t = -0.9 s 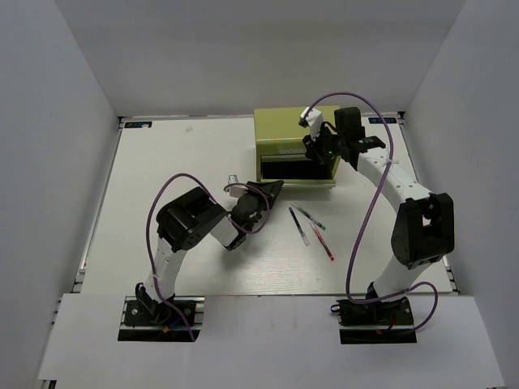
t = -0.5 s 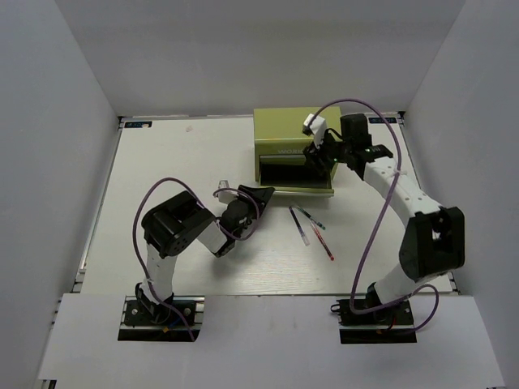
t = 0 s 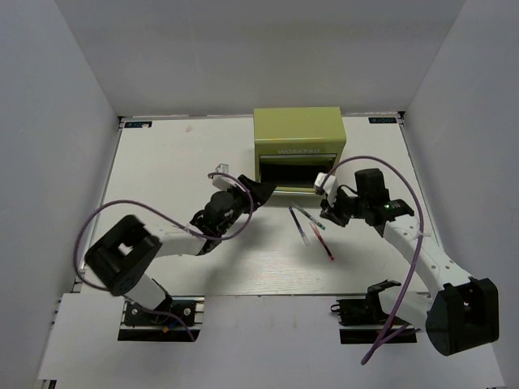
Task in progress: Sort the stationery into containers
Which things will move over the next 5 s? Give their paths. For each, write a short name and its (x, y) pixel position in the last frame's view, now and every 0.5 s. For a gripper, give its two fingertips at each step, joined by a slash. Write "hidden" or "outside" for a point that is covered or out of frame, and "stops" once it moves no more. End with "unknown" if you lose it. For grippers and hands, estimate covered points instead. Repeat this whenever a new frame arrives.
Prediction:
red pen: (322, 241) (322, 241) (321, 233) (315, 200) (306, 174) hidden hidden hidden hidden hidden hidden
blue pen: (299, 226) (299, 226) (299, 226) (298, 227) (298, 228) (298, 228) (298, 228) (298, 228) (294, 223) (290, 216) (286, 191)
robot's left gripper: (263, 192)/(274, 186) (233, 221)/(254, 218) (229, 228)/(251, 225) (241, 226)/(264, 225) (262, 220)/(285, 221) (277, 233)/(301, 235) (290, 226)/(306, 225) (292, 227)/(300, 226) (288, 231)/(289, 231) (282, 230)/(283, 230) (294, 186)/(295, 187)
robot's right gripper: (320, 215)/(320, 213) (318, 245)/(324, 235) (319, 241)/(323, 236) (323, 236)/(323, 236) (307, 171)/(307, 171) (306, 166)/(308, 160) (332, 167)/(334, 164) (338, 184)/(341, 182) (337, 194)/(342, 190) (332, 217)/(339, 209) (331, 224)/(336, 216)

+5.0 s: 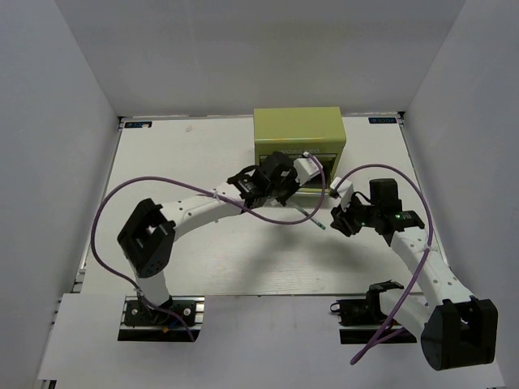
green toolbox drawer: (296, 178) (296, 178) (296, 178) (296, 178) (296, 178) (296, 178) (296, 178) (296, 178) (296, 177) (297, 166) (296, 160)
blue pen: (286, 191) hidden hidden (297, 186) (297, 186) (297, 186) (297, 186) (297, 186) hidden hidden hidden
green pen: (309, 216) (309, 216) (309, 216) (309, 216) (306, 217) (301, 185) (299, 168) (299, 182) hidden hidden hidden
robot's left gripper: (293, 188)/(294, 190) (298, 164)/(298, 165) (291, 148)/(305, 171) (224, 182)/(250, 189) (214, 210)/(239, 209) (219, 214)/(242, 213) stops
robot's right gripper: (331, 224)/(336, 216) (331, 229)/(337, 218) (322, 233)/(329, 218) (314, 227)/(321, 214) (314, 223)/(315, 221) (312, 198)/(312, 198) (309, 171)/(310, 165) (302, 183)/(302, 183) (296, 203)/(296, 203) (300, 181)/(300, 181) (304, 170)/(304, 170)

